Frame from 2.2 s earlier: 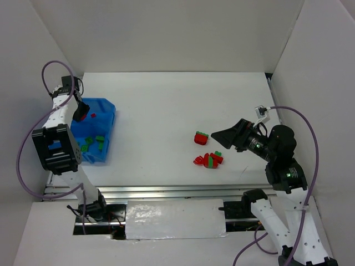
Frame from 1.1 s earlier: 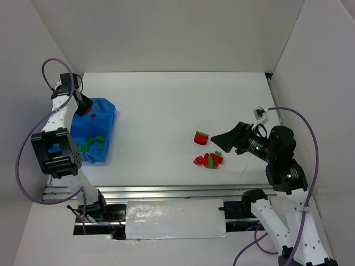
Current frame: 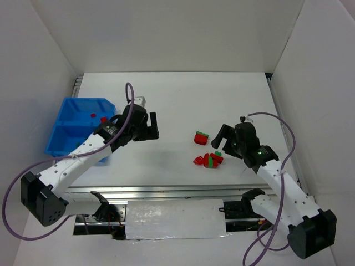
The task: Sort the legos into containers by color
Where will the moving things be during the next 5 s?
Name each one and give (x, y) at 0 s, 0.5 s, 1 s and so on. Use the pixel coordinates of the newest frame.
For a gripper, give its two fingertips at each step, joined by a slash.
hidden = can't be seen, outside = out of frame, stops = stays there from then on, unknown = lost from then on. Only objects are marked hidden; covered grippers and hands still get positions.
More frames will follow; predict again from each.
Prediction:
rectangular red lego brick: (216, 158) (216, 158) (216, 158) (213, 153) (206, 142) (202, 135) (201, 134) (183, 131) (98, 114) (86, 115) (86, 105)
small green lego brick: (218, 154) (218, 154) hidden hidden hidden hidden (206, 131) (218, 128) (212, 131) (203, 135) (200, 139)
robot's left gripper: (138, 134)/(157, 132) (130, 142)/(150, 142) (134, 147)/(153, 148) (141, 148)/(159, 149) (180, 140)/(193, 148) (195, 126)/(209, 138) (200, 130)/(206, 135) (179, 125)/(185, 130) (87, 107)/(94, 101) (78, 114)/(84, 107) (77, 104)/(82, 98)
robot's right gripper: (212, 142)/(229, 149) (212, 148)/(228, 157) (213, 150)/(223, 156) (213, 147)/(219, 151) (210, 129)/(214, 135) (207, 128)/(209, 134) (207, 127)/(209, 133) (220, 122)/(222, 128) (213, 126)/(217, 130) (204, 130)/(209, 132) (199, 135)/(204, 136)

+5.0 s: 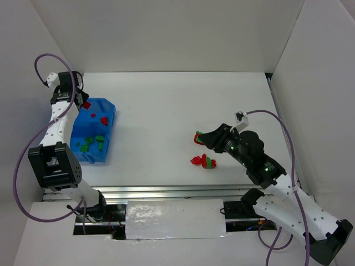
rectangular red lego brick: (86, 105) (86, 106) (86, 106) (87, 105) (90, 112) (80, 117) (78, 119) (78, 119) (78, 119) (78, 119) hidden
small green lego brick: (200, 139) (200, 140) (199, 140) (199, 141) (197, 143) (198, 139) (199, 153) (201, 159) (200, 155) (196, 146) hidden
robot's left gripper: (77, 104)/(82, 98) (77, 106)/(82, 100) (78, 106)/(83, 100) (78, 105)/(83, 98) (76, 110)/(88, 96) (150, 107)/(163, 116) (195, 145)/(199, 173) (199, 142)/(203, 164) (201, 151)/(203, 160) (178, 129)/(183, 135) (86, 125)/(91, 120)
robot's right gripper: (199, 135)/(204, 136) (199, 136)/(204, 137) (198, 137)/(202, 137) (197, 137)/(202, 138) (195, 139)/(200, 139) (196, 133)/(199, 133) (196, 148)/(196, 148) (199, 154)/(199, 153) (198, 151)/(198, 151) (206, 128)/(208, 133) (218, 122)/(225, 129)

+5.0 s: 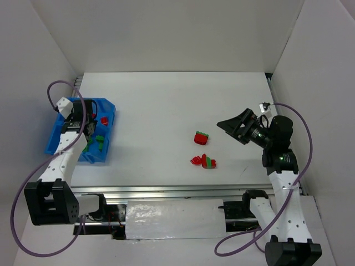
large rounded red lego: (201, 139) (201, 139) (201, 139) (201, 139) (199, 139) (177, 140) (172, 150) (171, 149) (171, 147) (178, 143) (175, 139)
flat green lego plate: (202, 134) (202, 134) (202, 134) hidden hidden (174, 135) (169, 145) (167, 144) (158, 137) (118, 121) (84, 122)
robot's left gripper: (84, 128)/(88, 123) (77, 140)/(88, 124) (111, 125)/(128, 116) (120, 136)/(139, 131) (120, 138)/(139, 133) (143, 127)/(158, 124) (161, 138)/(171, 136) (169, 144)/(172, 143) (160, 136)/(163, 135) (100, 105)/(106, 99) (79, 133)/(83, 125)
robot's right gripper: (218, 122)/(226, 129) (215, 126)/(227, 134) (201, 141)/(218, 146) (193, 138)/(210, 143) (195, 138)/(208, 141) (172, 142)/(184, 134) (167, 155)/(175, 143) (166, 155)/(175, 143) (166, 153)/(175, 141) (171, 146)/(182, 137) (166, 142)/(178, 136)

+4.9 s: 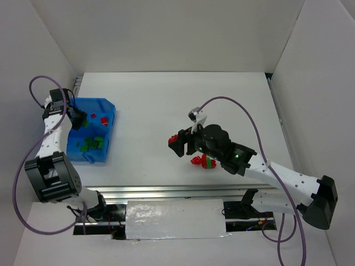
large rounded red lego: (175, 140) (174, 132) (184, 124) (184, 132) (185, 140) (185, 145) (185, 145) (167, 118) hidden (87, 118) hidden
flat green lego plate: (84, 122) hidden hidden (75, 144) (75, 144) (75, 144) (75, 144) (75, 144) (75, 144) (75, 144) hidden
robot's left gripper: (80, 126)/(85, 119) (75, 141)/(84, 123) (133, 111)/(147, 122) (178, 133)/(188, 159) (180, 130)/(191, 154) (184, 129)/(193, 152) (187, 133)/(194, 155) (182, 129)/(189, 142) (90, 97)/(99, 90) (83, 114)/(96, 100) (112, 111)/(130, 103)
robot's right gripper: (169, 143)/(181, 137) (163, 138)/(175, 134) (178, 124)/(184, 126) (180, 136)/(182, 137) (182, 139)/(184, 140) (180, 147)/(182, 148) (182, 145)/(183, 145) (183, 141)/(185, 141) (207, 126)/(216, 128) (204, 130)/(217, 134) (200, 155)/(218, 157)

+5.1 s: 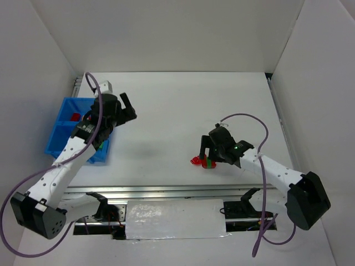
long red lego brick: (204, 161) (204, 161) (204, 157) (198, 145) (197, 147) (198, 146) (197, 145) (196, 146) (196, 145) (198, 144) (193, 151)
rounded green lego brick: (209, 162) (209, 162) (209, 159) hidden hidden hidden hidden hidden hidden hidden (196, 156)
square red lego brick: (214, 163) (214, 163) (214, 160) hidden hidden hidden hidden hidden hidden hidden (203, 156)
robot's left gripper: (114, 117)/(133, 110) (122, 132)/(141, 129) (144, 141)/(161, 141) (176, 142)/(189, 144) (189, 145)/(200, 147) (185, 140)/(198, 141) (188, 141)/(201, 142) (196, 137)/(204, 138) (199, 139)/(204, 139) (200, 137)/(204, 139) (196, 143)/(197, 149)
robot's right gripper: (200, 156)/(218, 158) (202, 160)/(215, 162) (203, 155)/(216, 157) (197, 147)/(209, 147) (196, 149)/(208, 147) (199, 147)/(211, 147) (196, 148)/(208, 146) (196, 146)/(207, 144) (196, 145)/(208, 144) (195, 148)/(209, 144) (199, 161)/(203, 147)

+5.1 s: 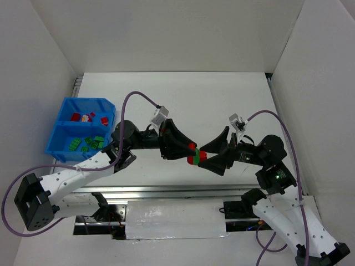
small red lego brick: (104, 121) (104, 121) (104, 121) (104, 121) (104, 121) (90, 118) stops
long red lego brick: (191, 154) (192, 153) (186, 148) (125, 102) (106, 116) (98, 117) stops
rounded green lego brick: (196, 156) (197, 156) (200, 154) (200, 141) (198, 140) (196, 148) (194, 157) (196, 156) (196, 157) (195, 162) (194, 161)
square red lego brick: (203, 156) (204, 156) (207, 154) (205, 142) hidden hidden (201, 157) (202, 157) (202, 158) (202, 162) (201, 161)
robot's left gripper: (196, 145)/(195, 152) (197, 145)/(196, 152) (188, 139)/(188, 146) (115, 95)/(122, 92) (80, 116)/(90, 100) (135, 104)/(147, 101) (194, 145)/(195, 161) (197, 150)/(198, 159) (200, 151)/(200, 159) (196, 153)/(196, 161) (196, 152)/(196, 161)
robot's right gripper: (198, 162)/(199, 148) (194, 164)/(194, 152) (195, 159)/(196, 153) (194, 145)/(197, 141) (193, 144)/(197, 141) (187, 153)/(189, 149) (193, 166)/(192, 160) (192, 163)/(191, 157) (192, 166)/(192, 154) (197, 168)/(197, 154) (196, 166)/(196, 159)

